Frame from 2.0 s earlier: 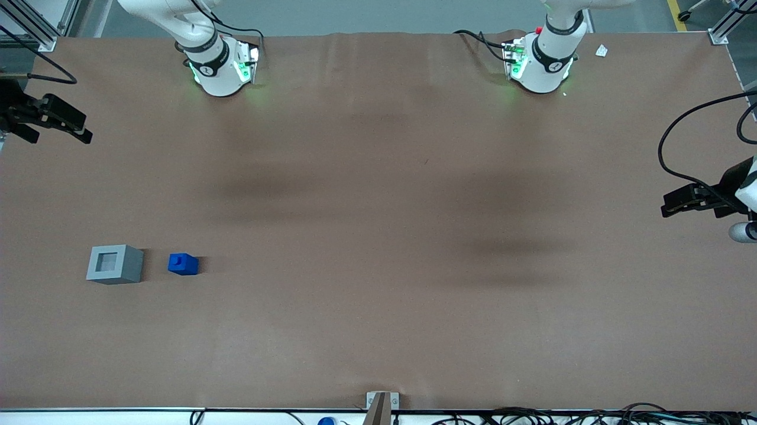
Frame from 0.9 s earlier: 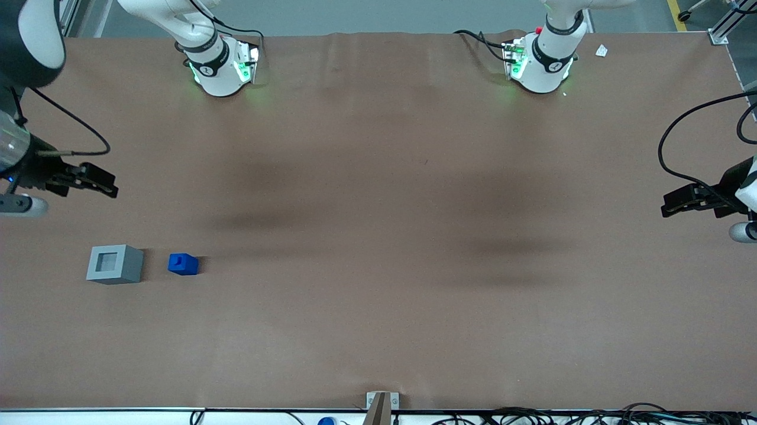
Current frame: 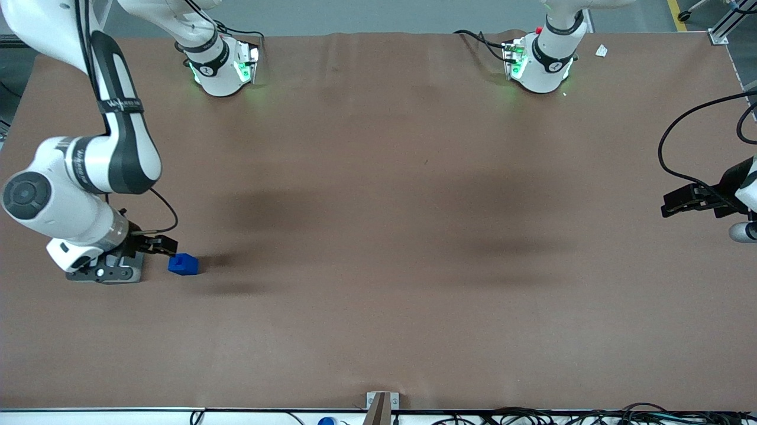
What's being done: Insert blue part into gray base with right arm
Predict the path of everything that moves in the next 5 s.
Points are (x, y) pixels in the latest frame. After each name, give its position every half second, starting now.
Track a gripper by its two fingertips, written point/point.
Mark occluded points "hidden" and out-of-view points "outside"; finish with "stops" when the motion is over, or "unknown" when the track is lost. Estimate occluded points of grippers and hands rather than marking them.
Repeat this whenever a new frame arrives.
blue part: (183, 264) (183, 264) (183, 264) (183, 264) (182, 265) (181, 265) (180, 265) (170, 259) (146, 262) (103, 257) (91, 254)
left gripper: (174, 256)/(176, 248) (192, 262)/(194, 251) (186, 260)/(187, 249) (188, 262)/(189, 252) (187, 263)/(188, 252) (186, 263)/(188, 253) (186, 263)/(187, 254) (176, 258)/(177, 249) (152, 260)/(153, 250) (109, 255)/(111, 247) (97, 253)/(100, 245)

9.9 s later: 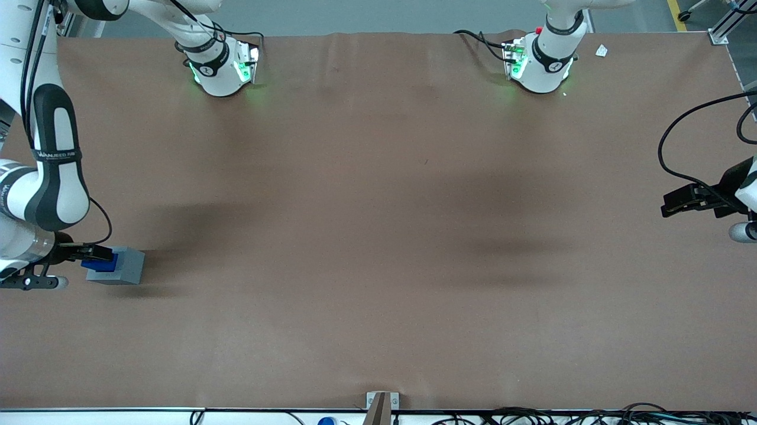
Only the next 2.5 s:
left gripper: (110, 261)/(112, 251) (95, 259)/(98, 251) (90, 219)/(94, 211) (104, 178)/(107, 170) (110, 147)/(113, 138) (109, 143)/(112, 135)

